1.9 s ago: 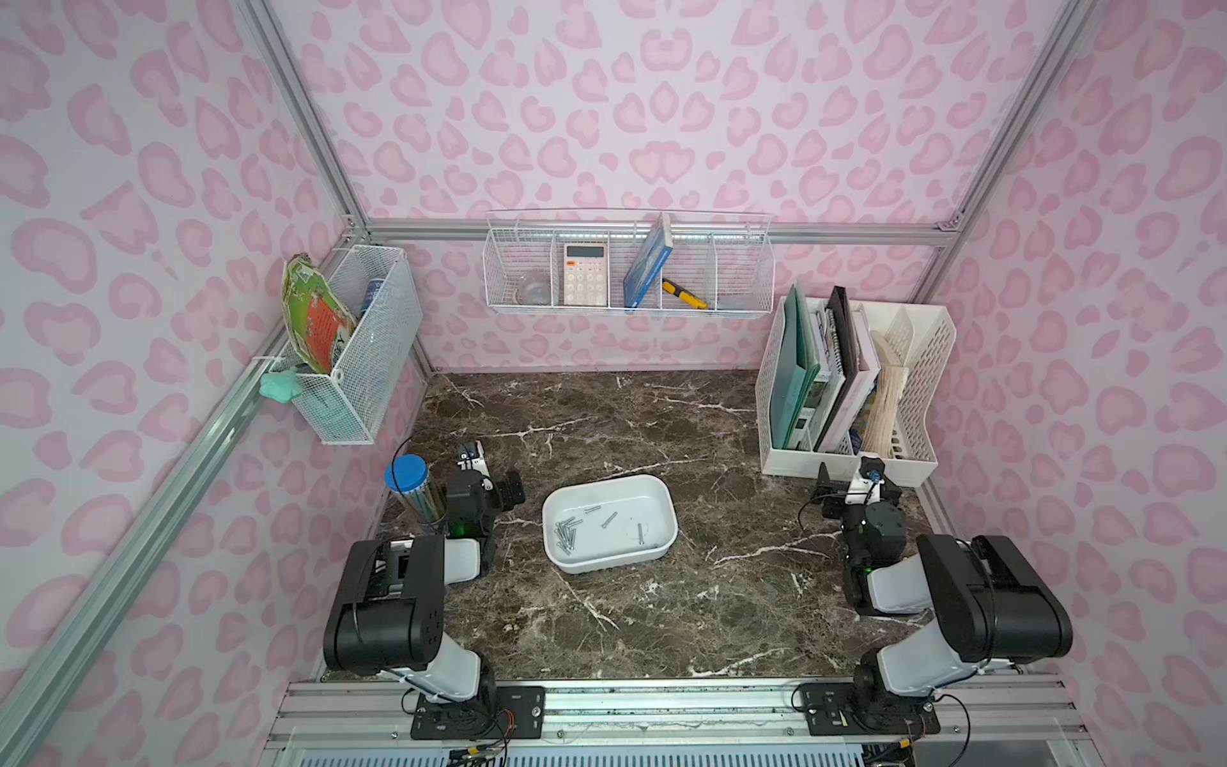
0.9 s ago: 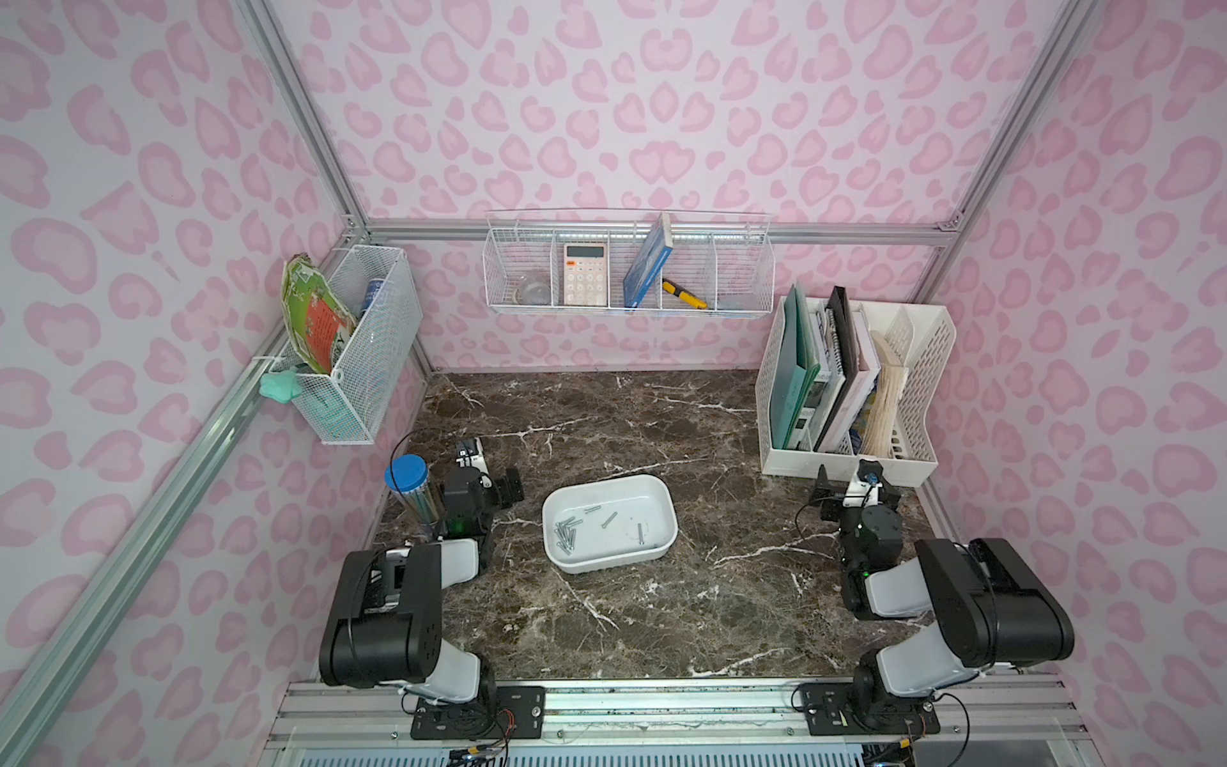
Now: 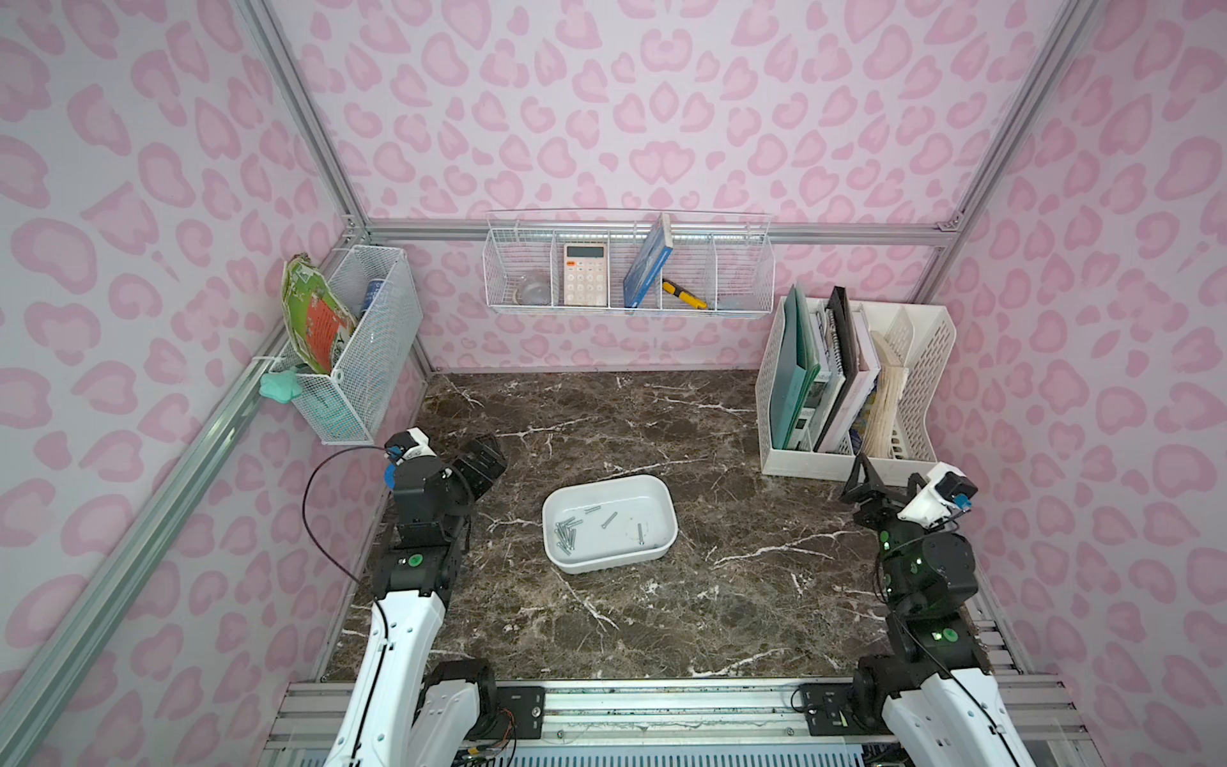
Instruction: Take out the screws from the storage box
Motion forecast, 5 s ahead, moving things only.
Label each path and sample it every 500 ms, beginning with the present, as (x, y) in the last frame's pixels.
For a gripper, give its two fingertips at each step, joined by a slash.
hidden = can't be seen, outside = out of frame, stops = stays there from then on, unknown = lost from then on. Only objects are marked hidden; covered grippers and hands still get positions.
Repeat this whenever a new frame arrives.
robot's left gripper: (458, 468)/(493, 436) (487, 493)/(528, 467) (509, 523)/(544, 496) (513, 530)/(550, 504) (515, 536)/(553, 509) (515, 536)/(553, 509) (515, 536)/(554, 509) (515, 537)/(553, 510) (514, 539)/(553, 513) (520, 542)/(560, 517) (522, 544)/(563, 520)
robot's right gripper: (859, 455)/(909, 473) (710, 451)/(746, 429) (613, 488)/(625, 470) (595, 499)/(604, 484) (592, 512)/(600, 496) (590, 516)/(598, 499) (586, 513)/(590, 506) (589, 508)/(590, 507) (595, 491)/(596, 490) (679, 471)/(680, 471) (714, 502)/(715, 502)

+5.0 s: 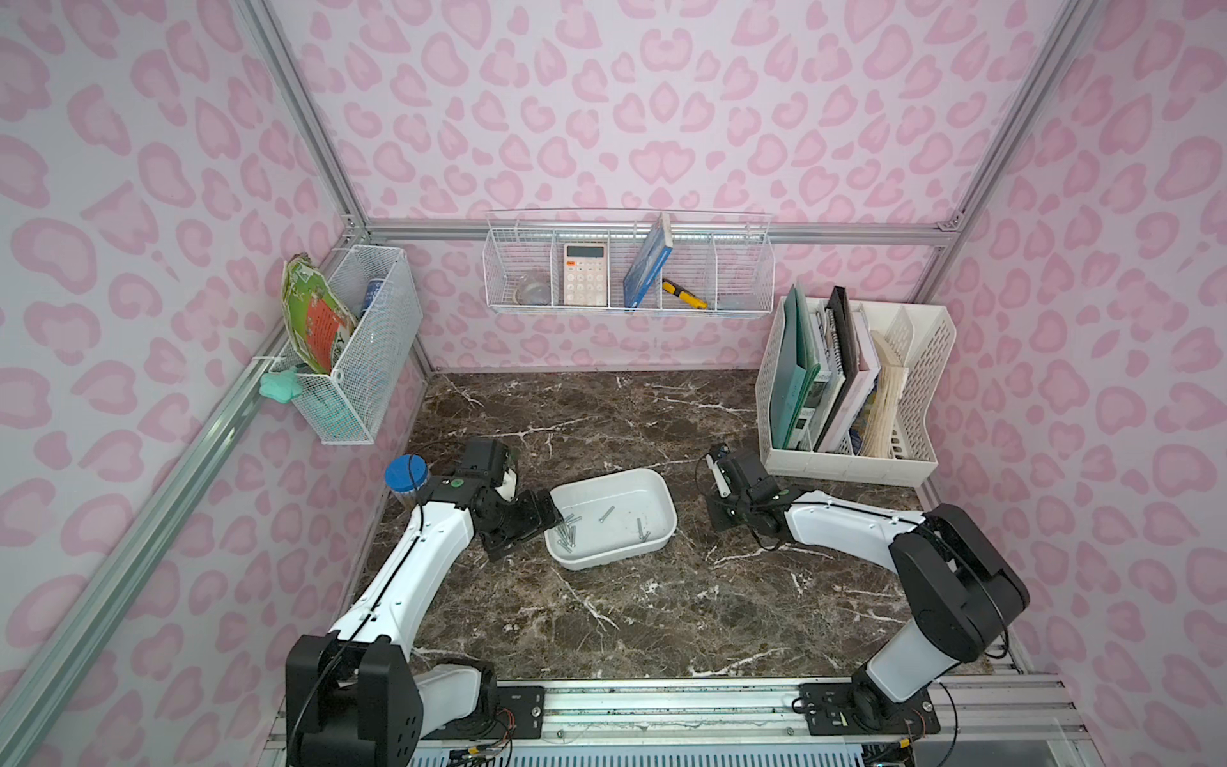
pile of small silver screws: (569, 531) (569, 531) (569, 531) (569, 531) (570, 531) (571, 533) (571, 535) (571, 535) (572, 535) (584, 527) (615, 521)
robot's left gripper: (522, 544)/(563, 520) (522, 544)/(563, 520) (522, 543)/(562, 519) (519, 543)/(560, 519) (516, 543)/(558, 519) (516, 544)/(558, 521) (518, 547)/(560, 524) (527, 553)/(566, 534) (548, 554)/(569, 546) (562, 548)/(565, 546) (541, 542)/(545, 540)
robot's right gripper: (715, 504)/(716, 504) (716, 515)/(717, 514) (705, 489)/(713, 487) (633, 493)/(653, 478) (621, 527)/(641, 509) (625, 537)/(640, 523) (622, 520)/(622, 519) (625, 503)/(625, 503) (637, 505)/(641, 501) (652, 507)/(657, 504) (657, 501)/(663, 498)

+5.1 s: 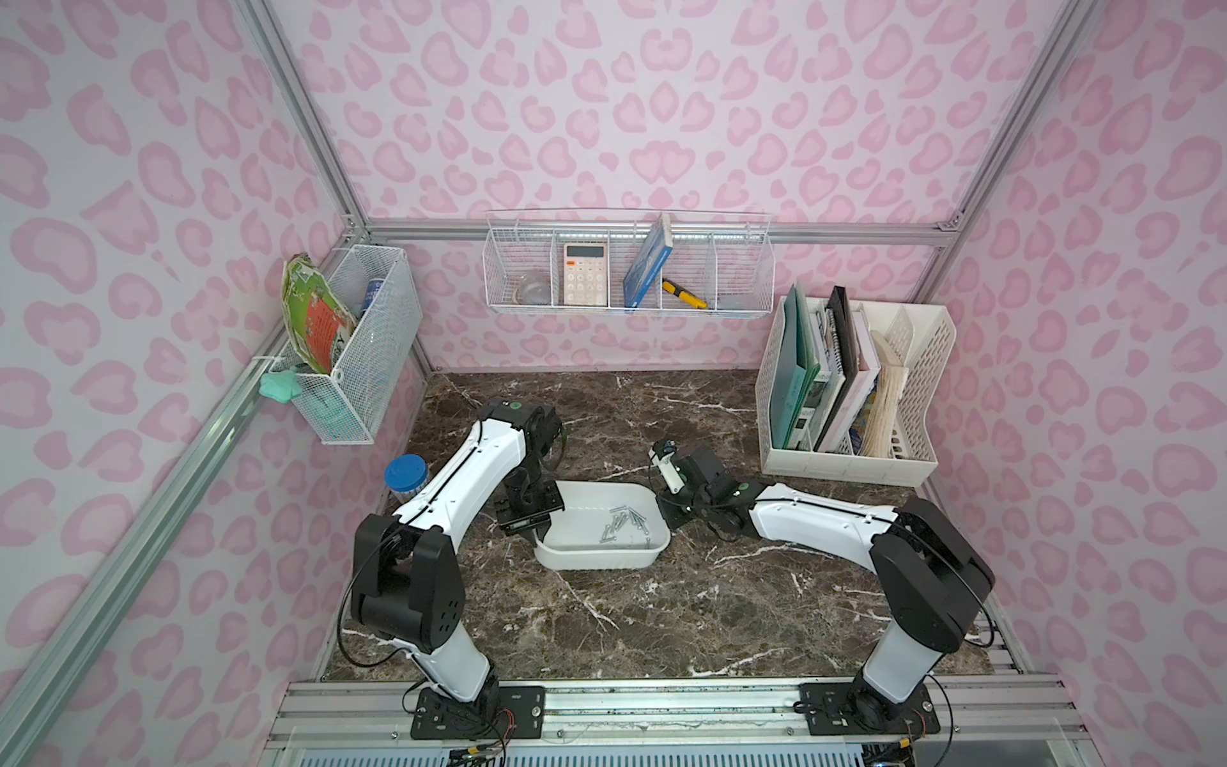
pile of small silver screws: (625, 520) (637, 520) (649, 509) hidden hidden hidden hidden hidden hidden (656, 508) (656, 508)
robot's left gripper: (537, 545)/(541, 543) (541, 547)/(545, 545) (555, 551)/(558, 549) (530, 539)/(576, 523) (507, 527)/(559, 518) (509, 531)/(560, 519) (514, 533)/(564, 520) stops
robot's right gripper: (657, 501)/(663, 497) (655, 500)/(663, 496) (650, 508)/(659, 503) (642, 506)/(653, 500) (636, 507)/(648, 500) (636, 505)/(646, 499) (634, 503)/(641, 499) (637, 505)/(643, 503) (636, 502)/(638, 501) (631, 482)/(633, 481) (709, 483)/(711, 483)

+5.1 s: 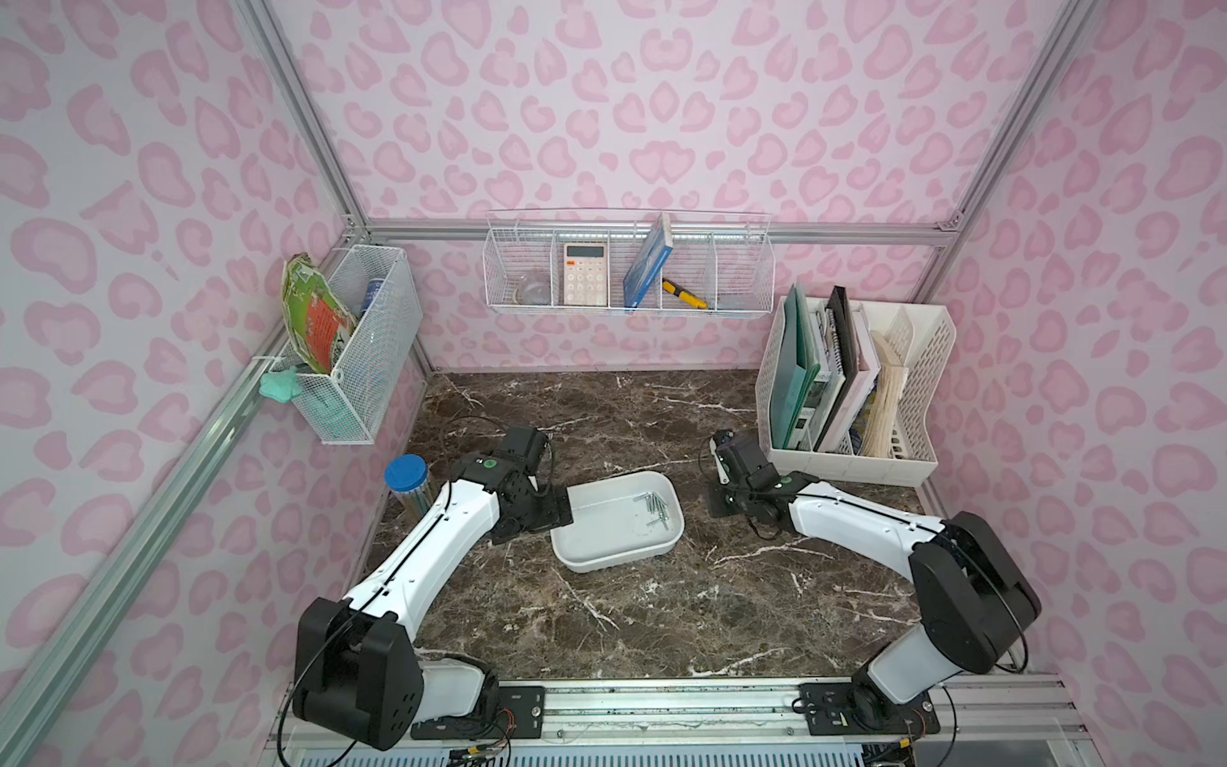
robot's right gripper: (713, 492)/(715, 492) (707, 508)/(710, 507) (704, 506)/(710, 505) (703, 508)/(714, 506) (702, 505)/(716, 503) (649, 483)/(664, 477) (642, 503)/(654, 498) (641, 507)/(651, 502) (638, 502)/(641, 501) (640, 502)/(643, 500) (661, 483)/(665, 482)

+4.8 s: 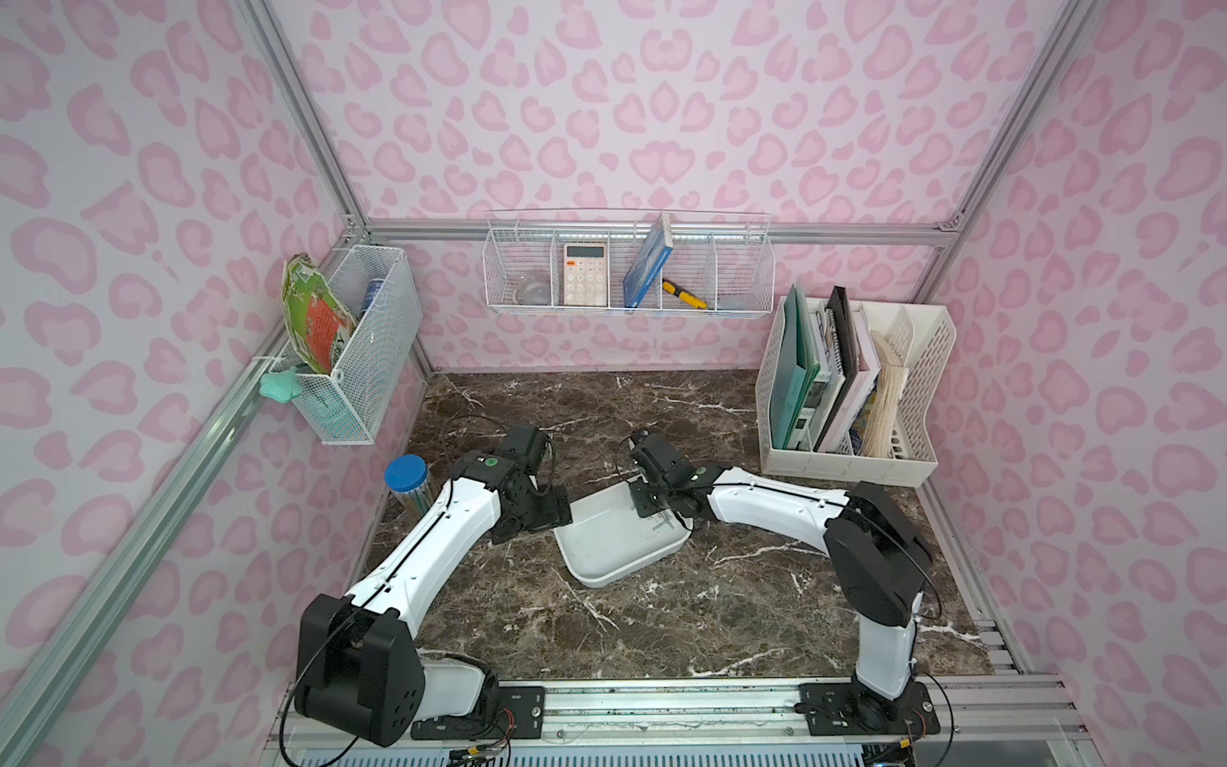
robot's right gripper: (642, 490)/(646, 489) (709, 485)/(713, 485) (722, 509)/(726, 508) (720, 513)/(726, 512) (718, 507)/(725, 506) (683, 476)/(694, 473) (645, 510)/(656, 505) (642, 509)/(650, 506) (645, 508)/(649, 506) (645, 490)/(647, 490) (695, 486)/(696, 486)

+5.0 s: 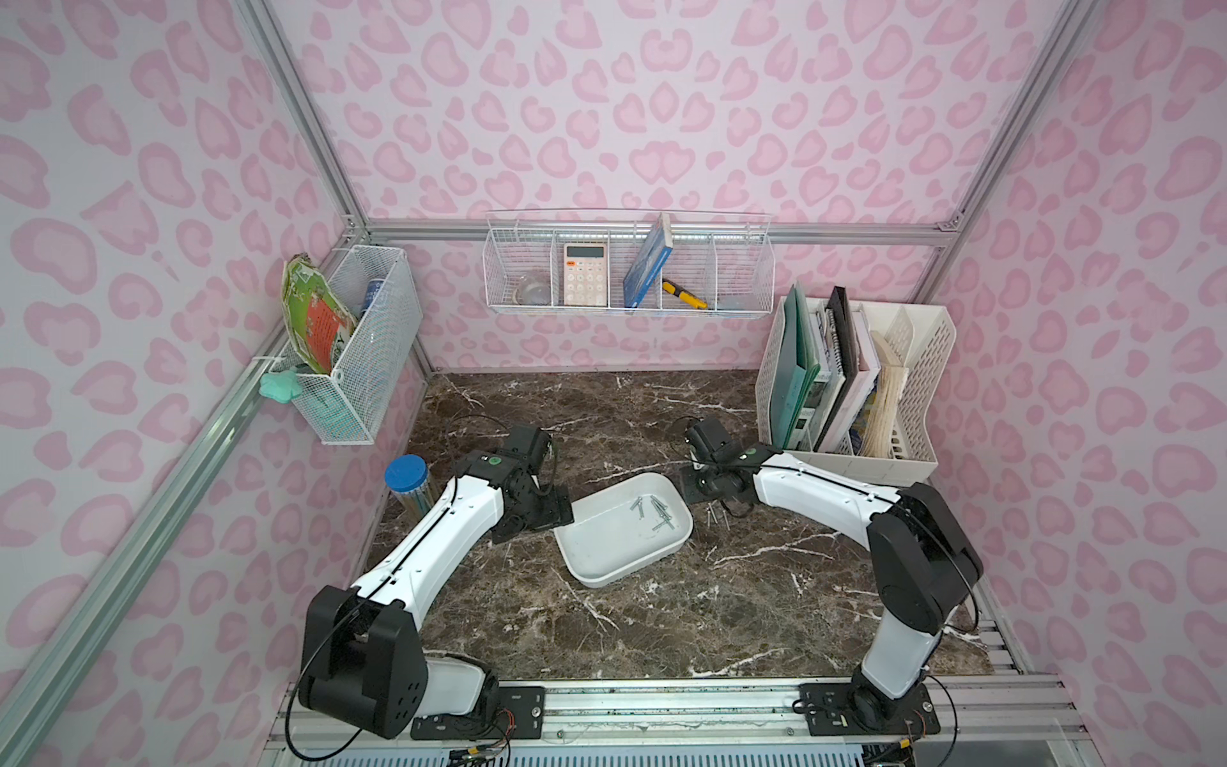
robot's right gripper: (692, 485)/(693, 485) (698, 502)/(700, 502) (693, 487)/(703, 486) (649, 490)/(665, 483) (649, 504)/(663, 497) stops

